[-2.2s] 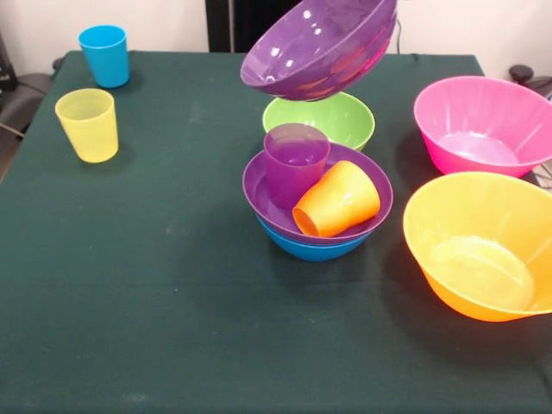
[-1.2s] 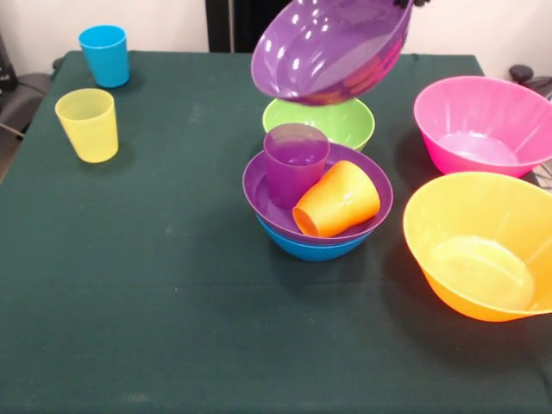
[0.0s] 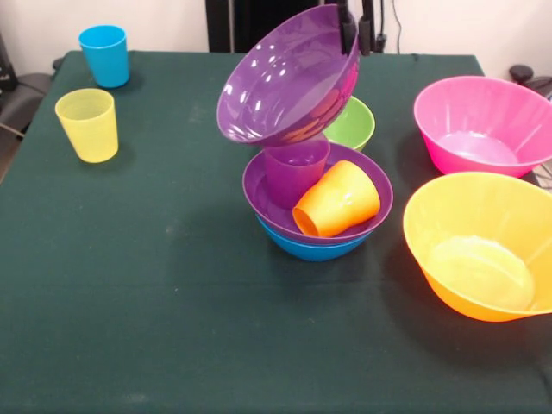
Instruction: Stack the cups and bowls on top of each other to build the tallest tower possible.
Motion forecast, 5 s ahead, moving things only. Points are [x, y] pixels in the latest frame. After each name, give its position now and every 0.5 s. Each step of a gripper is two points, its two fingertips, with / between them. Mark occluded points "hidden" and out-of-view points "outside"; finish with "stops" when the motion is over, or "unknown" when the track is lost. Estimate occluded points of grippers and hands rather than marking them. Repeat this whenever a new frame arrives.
glossy purple bowl: [290, 78] [288, 84] [295, 87] [302, 92] [303, 97] [302, 99] [301, 102] [300, 104] stops
gripper: [364, 51]/[364, 51] [360, 60]/[360, 60] [371, 63]/[371, 63] [375, 73]/[375, 73] [376, 77]/[376, 77] [376, 83]/[376, 83] [375, 91]/[375, 91] [374, 93]/[374, 93] [369, 94]/[369, 94] stops

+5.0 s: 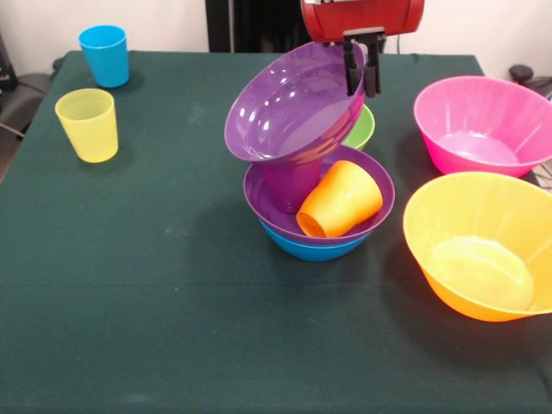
glossy purple bowl: [296, 103] [359, 122] [397, 123] stops
translucent purple cup: [292, 171] [303, 160] stops
gripper: [369, 94]/[369, 94] [388, 93]/[347, 96] [388, 93]/[347, 97] [387, 93]/[346, 97] [392, 95]/[351, 98] [451, 117]/[403, 122] [491, 126]/[439, 130] [463, 153]/[412, 156] [459, 177]/[409, 182] [447, 191]/[401, 195] [430, 180]/[385, 181]

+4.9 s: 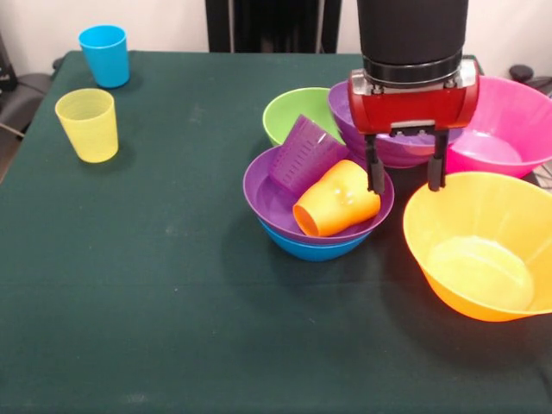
gripper: [433, 188]/[389, 190] [435, 154]/[388, 154] [439, 127]/[387, 125] [443, 106]/[387, 104] [423, 29]/[371, 25] [418, 18]/[368, 14] [414, 11]/[362, 7] [390, 14]/[338, 10] [408, 47]/[352, 45] [370, 109]/[317, 112] [190, 147]/[151, 149]

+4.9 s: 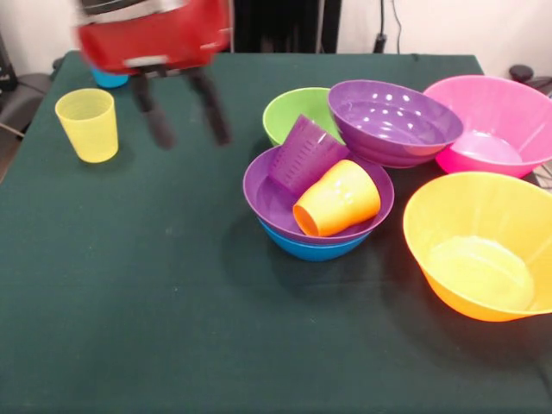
gripper: [213, 143]/[172, 145] [146, 159]/[109, 162] [178, 162]/[139, 166] [213, 131]/[172, 136] [229, 107]/[189, 114] [240, 91]/[203, 99] [249, 93]/[213, 102] [241, 98]/[208, 109] [243, 96]/[210, 108] [248, 85]/[215, 97] [241, 63]/[203, 73]

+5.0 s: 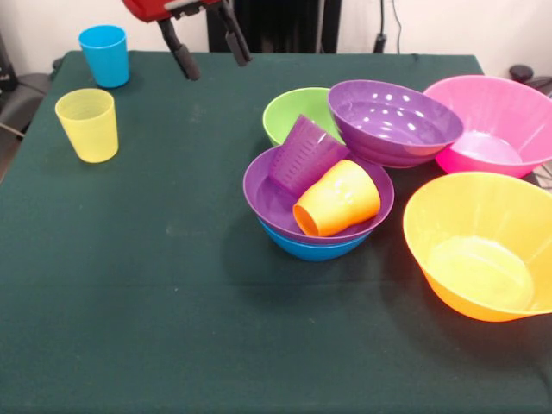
gripper: [241, 63]/[203, 74] [245, 57]/[204, 65] [225, 65]/[185, 69] [218, 80]/[182, 82] [167, 107]/[133, 108] [111, 124]/[80, 123] [99, 122]/[67, 121] [86, 110]/[53, 109] [89, 97]/[54, 95] [113, 75]/[79, 74] [149, 64]/[115, 64]

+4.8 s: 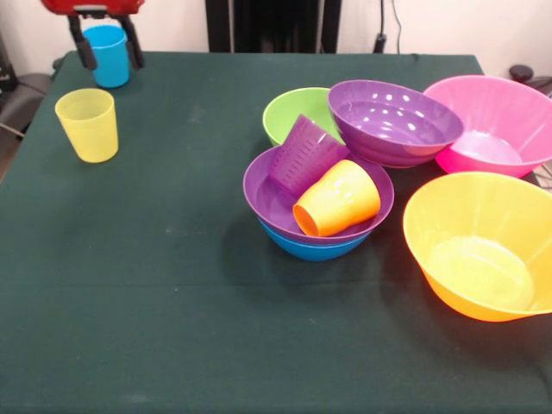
gripper: [134, 67]/[100, 67] [160, 60]/[126, 61] [160, 59]/[127, 60] [161, 59]/[128, 60] [166, 65]/[133, 67] [190, 88]/[160, 92] [196, 91]/[166, 95] [179, 77]/[147, 80] [180, 72]/[147, 75] [196, 83]/[164, 88] [210, 100]/[179, 105]

